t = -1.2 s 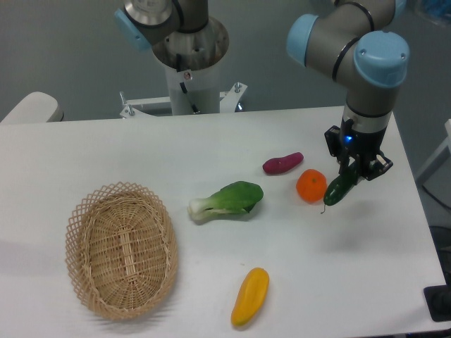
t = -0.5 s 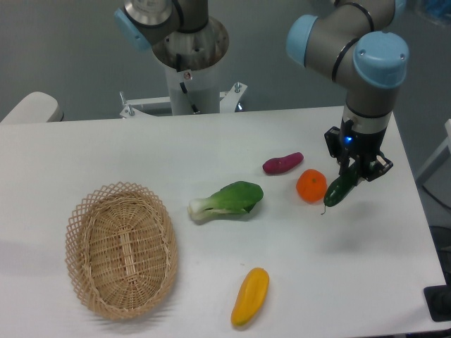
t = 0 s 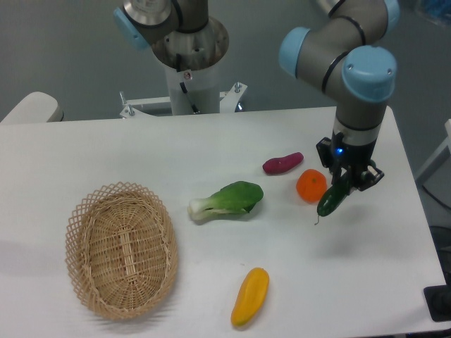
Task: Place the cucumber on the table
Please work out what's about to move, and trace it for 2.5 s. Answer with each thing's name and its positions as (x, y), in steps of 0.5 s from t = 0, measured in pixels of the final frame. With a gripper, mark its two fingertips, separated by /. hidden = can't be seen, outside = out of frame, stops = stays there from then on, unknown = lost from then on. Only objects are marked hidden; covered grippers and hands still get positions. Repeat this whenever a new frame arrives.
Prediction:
dark green cucumber: (344, 187) (328, 219) (324, 233) (322, 243) (323, 246) (323, 246)
gripper: (346, 189)/(341, 185) (328, 222)/(323, 218) (328, 240)/(322, 237) (325, 246)/(318, 243) (347, 250)/(309, 235) (364, 235)/(322, 222)

